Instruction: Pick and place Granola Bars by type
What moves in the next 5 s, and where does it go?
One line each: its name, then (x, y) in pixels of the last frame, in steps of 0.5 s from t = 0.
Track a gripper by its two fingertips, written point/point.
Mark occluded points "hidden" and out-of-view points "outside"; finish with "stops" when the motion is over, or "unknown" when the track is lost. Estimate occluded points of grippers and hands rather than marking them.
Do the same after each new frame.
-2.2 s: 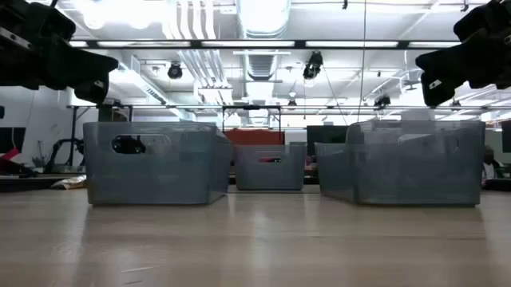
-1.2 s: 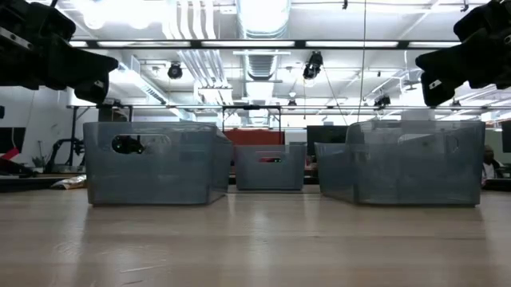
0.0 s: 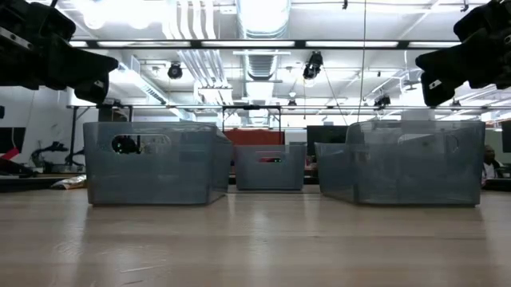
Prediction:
robot's left gripper: (116, 80)/(116, 80) (116, 80)/(116, 80) (116, 79)/(116, 79) (117, 67)/(117, 67) (120, 26)/(120, 26) (122, 3)/(122, 3) outside outside outside outside outside
robot's right gripper: (416, 62)/(416, 62) (416, 62)/(416, 62) (416, 62)/(416, 62) (416, 58)/(416, 58) (406, 35)/(406, 35) (412, 9)/(412, 9) outside outside outside outside outside

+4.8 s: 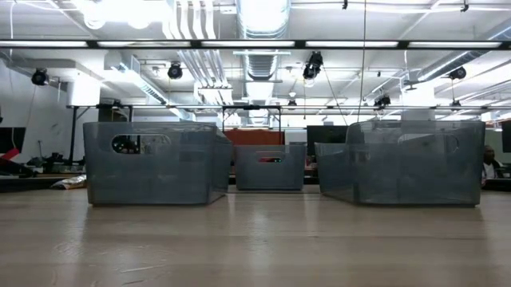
robot's left gripper: outside outside outside outside (169, 11)/(179, 1) (165, 30)/(176, 23) (161, 52)/(172, 50) (162, 82)/(174, 81) (157, 111)/(170, 111) (159, 123)/(173, 120) (162, 136)/(177, 133)

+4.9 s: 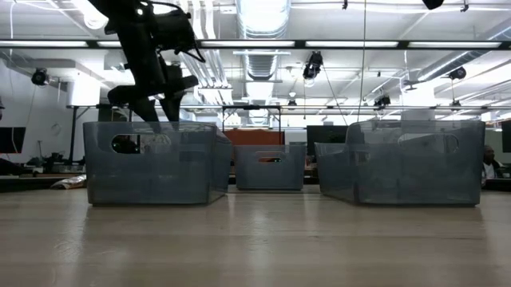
robot's left gripper: (159, 132)/(174, 130) (159, 154)/(176, 152) (153, 166)/(170, 166) (154, 159)/(170, 157) (149, 168)/(165, 167) (145, 179)/(162, 178) (141, 185)/(158, 184) (140, 188)/(157, 187) (146, 187)/(153, 187) stops

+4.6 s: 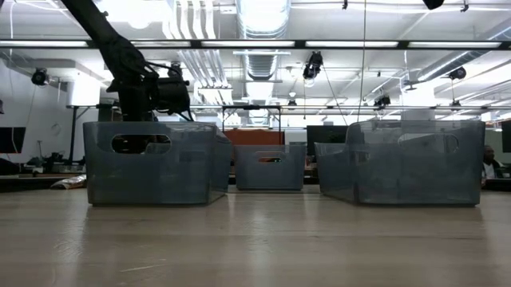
wrapped granola bar: hidden hidden hidden (217, 97) (233, 83) (259, 48) (275, 25) hidden (341, 9) (352, 51) (355, 76)
robot's left gripper: (147, 187)/(153, 186) (146, 184)/(152, 183) (173, 153)/(178, 153) (205, 108)/(210, 106) (223, 88)/(228, 85) (255, 54)/(259, 48) (279, 11)/(282, 2) outside (338, 13)/(343, 1) (354, 57)/(359, 47) (357, 72)/(362, 63)

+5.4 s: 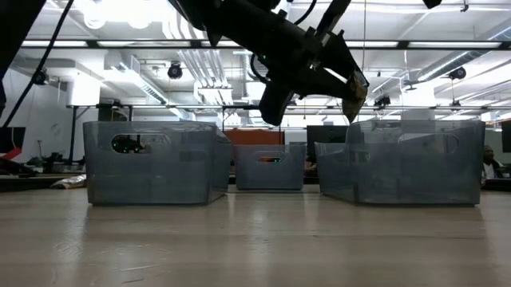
wrapped granola bar: (354, 96) (353, 101) (371, 131) (390, 161) (401, 179) stops
robot's left gripper: (358, 94)/(363, 85) (356, 99)/(360, 90) (357, 98)/(362, 89) (358, 99)/(369, 80) (362, 93)/(375, 69) (374, 72)/(378, 64) (379, 5)/(379, 5) outside outside outside outside

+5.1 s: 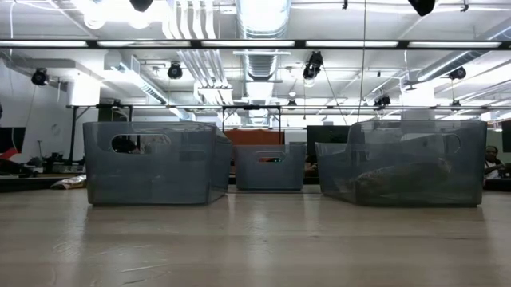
robot's right gripper: outside (377, 8)/(377, 8) (377, 26)/(384, 34) (372, 65)/(386, 72) (384, 90)/(401, 94) (383, 92)/(400, 96) (369, 106)/(387, 110) (365, 136)/(385, 137) (361, 150)/(380, 152) (368, 159)/(387, 160) (370, 170)/(389, 171)

